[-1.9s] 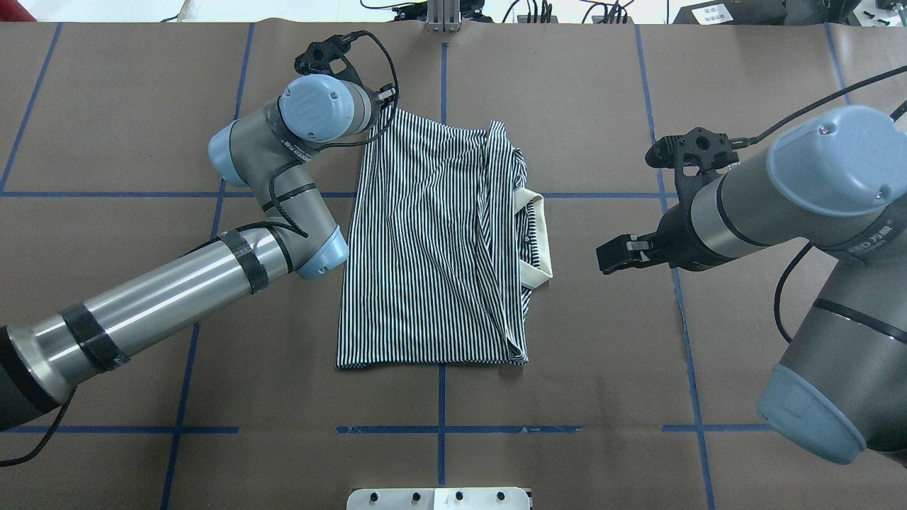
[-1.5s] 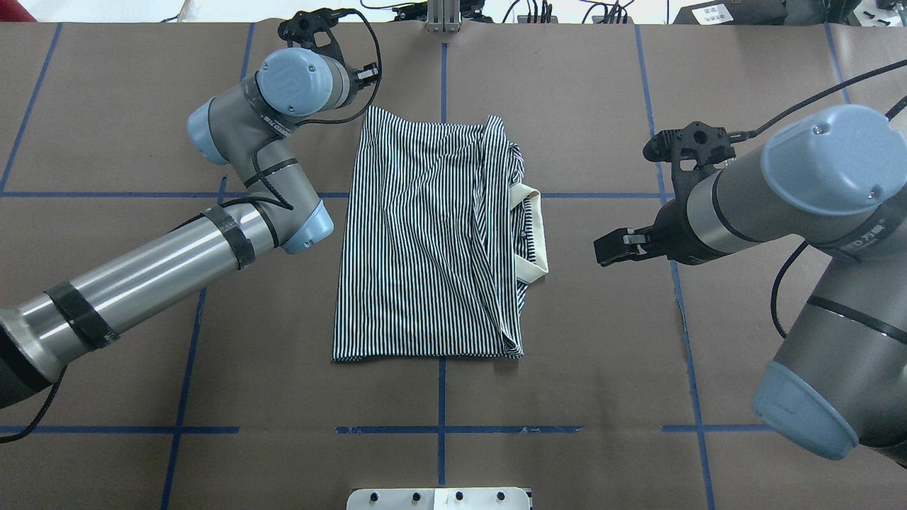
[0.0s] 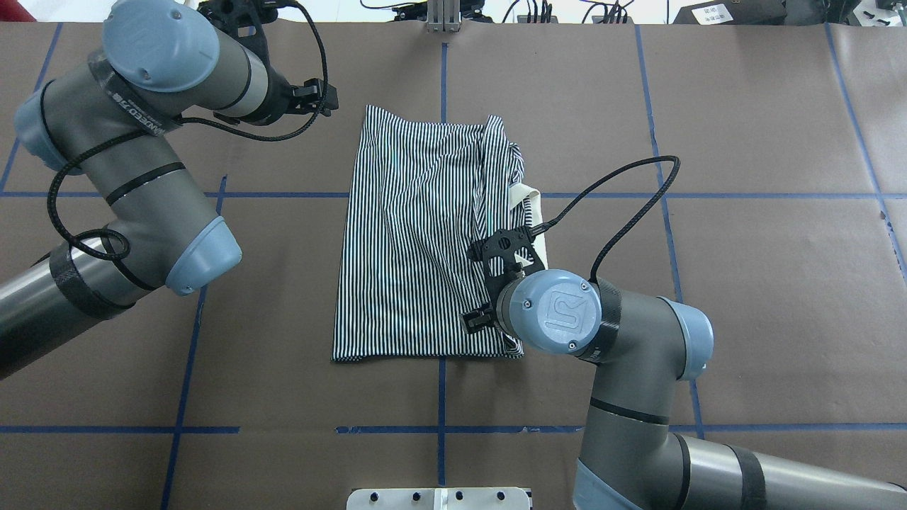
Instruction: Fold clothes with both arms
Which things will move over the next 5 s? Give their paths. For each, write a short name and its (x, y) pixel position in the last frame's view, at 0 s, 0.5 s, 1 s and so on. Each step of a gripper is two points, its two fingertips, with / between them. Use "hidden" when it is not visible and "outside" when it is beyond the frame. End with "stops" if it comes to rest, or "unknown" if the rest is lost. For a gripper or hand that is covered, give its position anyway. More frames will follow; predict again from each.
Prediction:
robot's left gripper: (269, 118)/(326, 110) (273, 124)/(329, 116) (276, 127)/(332, 120) (281, 133)/(337, 126) stops
robot's right gripper: (479, 315)/(528, 297) (487, 319)/(518, 307) (487, 330)/(511, 321) (497, 332)/(507, 328) (505, 326)/(506, 326) (536, 337)/(537, 337) (539, 339)/(556, 338) (506, 239)/(559, 238) (480, 198)/(522, 199) (483, 205)/(502, 205) (489, 210)/(495, 210)

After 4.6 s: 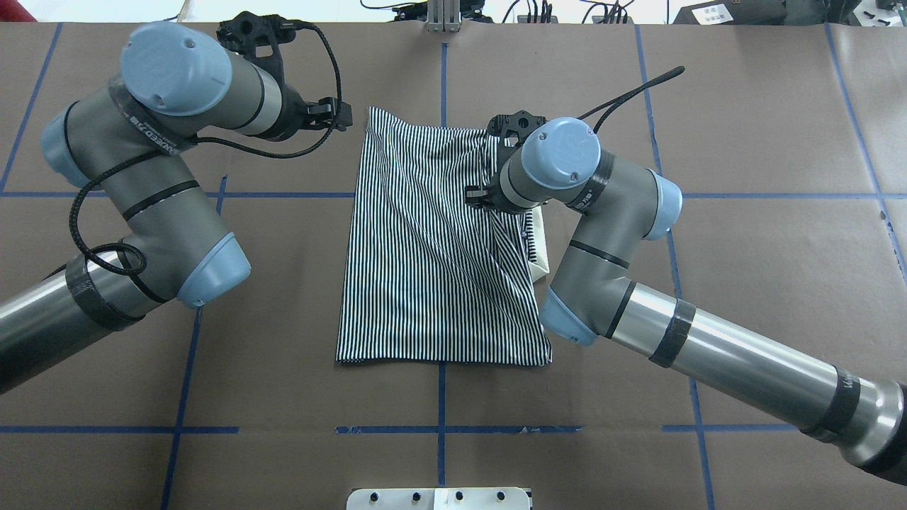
robot's left gripper: (287, 130)/(341, 124) (288, 130)/(342, 124) (288, 129)/(343, 124) (288, 129)/(343, 124) (290, 128)/(345, 122) (291, 127)/(345, 122) (294, 119)/(350, 114) (298, 107)/(357, 100) (301, 106)/(360, 99) stops
robot's right gripper: (484, 206)/(500, 206) (489, 210)/(494, 210) (506, 209)/(506, 209) (524, 209)/(524, 209) (533, 207)/(533, 207) (527, 193)/(548, 192) (507, 165)/(554, 161) (495, 154)/(541, 145) (498, 155)/(542, 143) (526, 140)/(570, 125) (572, 120)/(616, 103)

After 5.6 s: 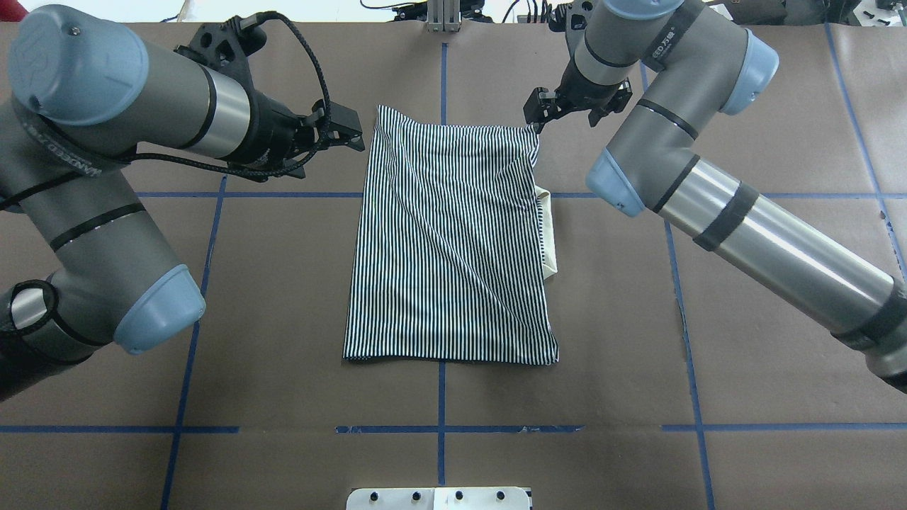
robot's left gripper: (306, 171)/(360, 147) (319, 274)/(368, 242) (335, 342)/(380, 310) (336, 354)/(379, 325) (335, 355)/(374, 329) (339, 354)/(372, 332) (341, 354)/(371, 334) (357, 344)/(357, 344) (354, 345)/(355, 344) (348, 350)/(349, 350) (348, 364)/(352, 362)
robot's right gripper: (538, 132)/(588, 125) (544, 215)/(600, 218) (534, 235)/(590, 241) stops

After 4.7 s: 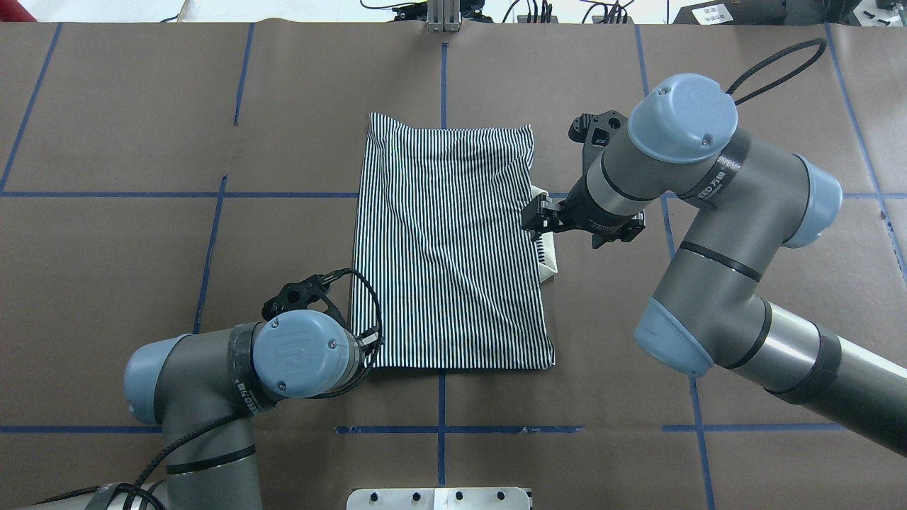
robot's left gripper: (349, 359)/(350, 358) (344, 368)/(357, 360) (330, 377)/(368, 354) (332, 376)/(368, 354) (338, 375)/(374, 354) (341, 374)/(375, 354) (342, 373)/(373, 354) (356, 365)/(362, 361) (362, 360)/(362, 359) stops
robot's right gripper: (534, 236)/(591, 242) (534, 236)/(591, 243) (535, 236)/(591, 242) (535, 236)/(591, 242) (535, 235)/(591, 242) (535, 235)/(592, 242) (535, 235)/(592, 241) (536, 235)/(592, 242) (536, 235)/(593, 242) (510, 263)/(565, 283) (485, 307)/(529, 343)

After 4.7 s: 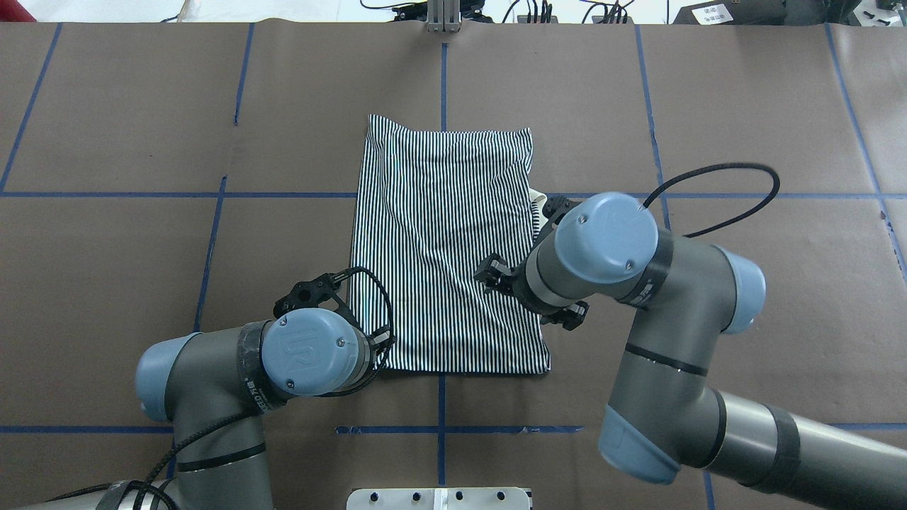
striped shirt with white collar: (448, 254) (448, 254) (448, 254) (448, 254) (448, 254) (448, 254) (448, 254) (449, 257) (449, 258) (446, 266) (440, 275)
robot's left gripper: (361, 358)/(362, 358) (362, 358)/(363, 358) (366, 357)/(367, 356) (366, 356)/(367, 356) (366, 357)/(367, 356) (367, 356)/(368, 355) (367, 355)/(368, 354) (366, 354)/(367, 353) (367, 354)/(368, 354) (375, 364)/(376, 364) (362, 407)/(363, 406)
robot's right gripper: (492, 289)/(542, 316) (485, 316)/(525, 356) (487, 327)/(525, 367) (489, 330)/(527, 370) (492, 330)/(529, 369) (497, 337)/(522, 363) (498, 338)/(521, 362) (502, 341)/(514, 354) (505, 342)/(508, 345) (498, 341)/(501, 344) (492, 373)/(495, 376)

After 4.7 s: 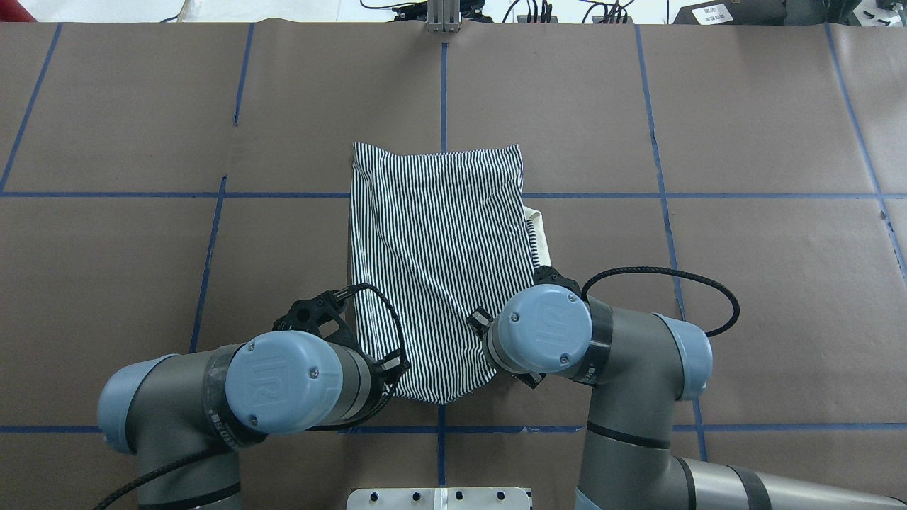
striped shirt with white collar: (442, 273) (439, 276) (435, 278) (432, 280) (432, 269) (432, 255) (432, 241) stops
robot's left gripper: (377, 383)/(378, 382) (347, 416)/(348, 415) (347, 419)/(348, 418) (350, 367)/(351, 366) (354, 341)/(355, 340) (359, 257)/(360, 257) (319, 144)/(341, 126) (294, 152)/(337, 119) (204, 133)/(257, 110) (23, 104)/(83, 104) outside
robot's right gripper: (495, 350)/(498, 353) (489, 388)/(492, 391) (487, 377)/(491, 380) (488, 323)/(491, 326) (478, 295)/(481, 298) (477, 238)/(480, 241) (480, 136)/(503, 153) (488, 100)/(529, 130) (557, 83)/(609, 99) (760, 93)/(816, 90) outside

